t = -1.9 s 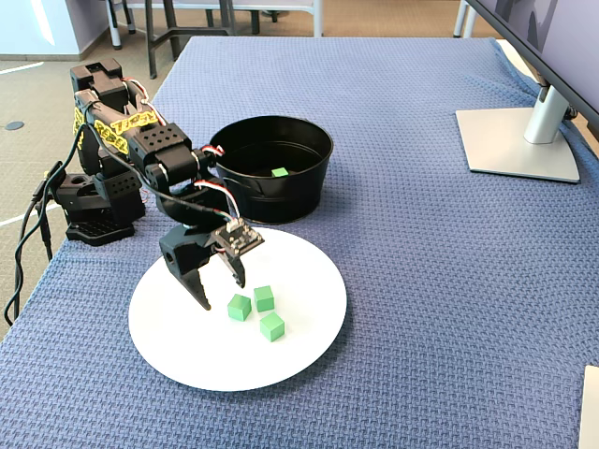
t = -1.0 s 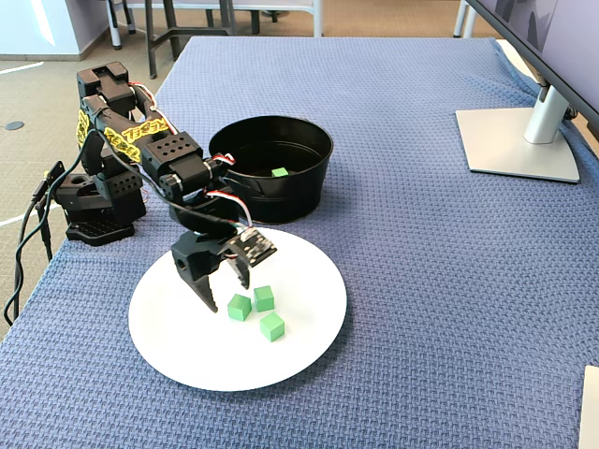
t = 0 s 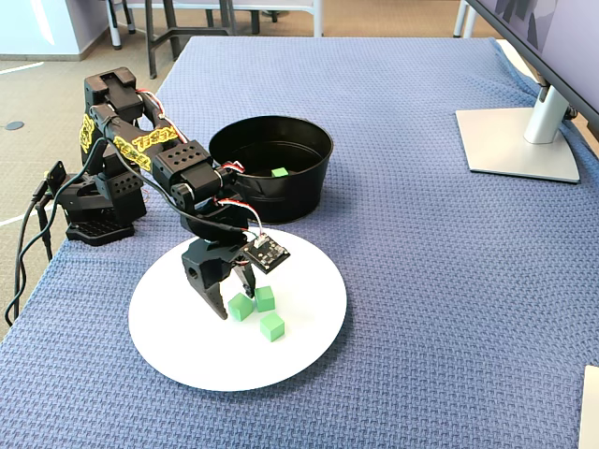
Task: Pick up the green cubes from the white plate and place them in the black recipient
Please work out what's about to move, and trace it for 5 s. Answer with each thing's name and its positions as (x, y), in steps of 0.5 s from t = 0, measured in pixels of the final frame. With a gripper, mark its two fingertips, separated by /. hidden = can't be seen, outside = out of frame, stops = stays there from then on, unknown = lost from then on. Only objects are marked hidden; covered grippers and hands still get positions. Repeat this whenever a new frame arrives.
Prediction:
small green cube: (241, 307) (237, 281) (236, 203) (263, 141) (255, 163) (251, 171) hidden (251, 171) hidden hidden (251, 171)
small green cube: (264, 298) (265, 299) (266, 299) (266, 299) (266, 299) (266, 299) (266, 299) (265, 299) (260, 300) (254, 257) (254, 173)
gripper: (228, 321)/(243, 309) (233, 320)/(236, 318) (225, 211)/(229, 210) (264, 137)/(267, 135) (264, 146)/(293, 132) (271, 207)/(301, 194) (258, 280)/(289, 265) (251, 303)/(280, 293) (251, 310)/(272, 304) (245, 287)/(249, 286) (257, 154)/(261, 152)

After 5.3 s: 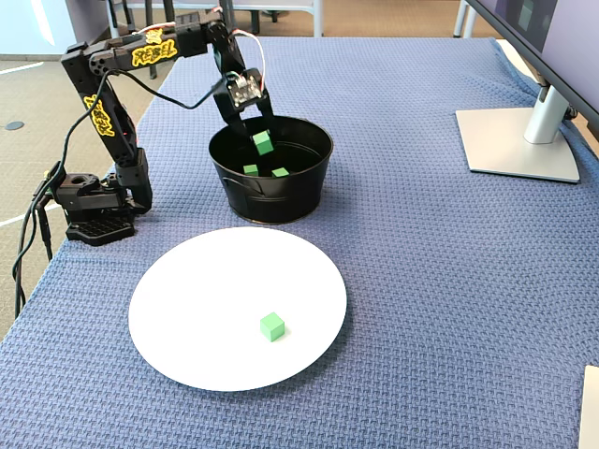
small green cube: (272, 326) (272, 326) (272, 326) (272, 326) (272, 326) (272, 326) (272, 326) (272, 326) (271, 328) (263, 327) (258, 268)
gripper: (261, 147)/(264, 146) (265, 150)/(310, 129) (242, 244)/(248, 243) (232, 314)/(232, 314) (223, 331)/(223, 331) (239, 331)/(243, 329) (259, 327)/(291, 303) (261, 341)/(300, 311) (266, 347)/(293, 326) (264, 346)/(267, 343) (263, 303)/(266, 301)

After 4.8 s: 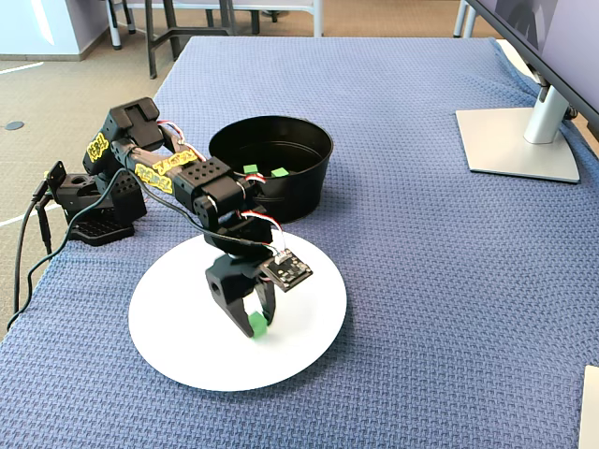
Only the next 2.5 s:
small green cube: (256, 325) (260, 204) (256, 137) hidden hidden hidden
gripper: (258, 340)/(261, 338) (261, 229)/(265, 228) (253, 123)/(256, 121) (247, 141)/(277, 121) (233, 137)/(236, 136) (201, 169)/(201, 169)

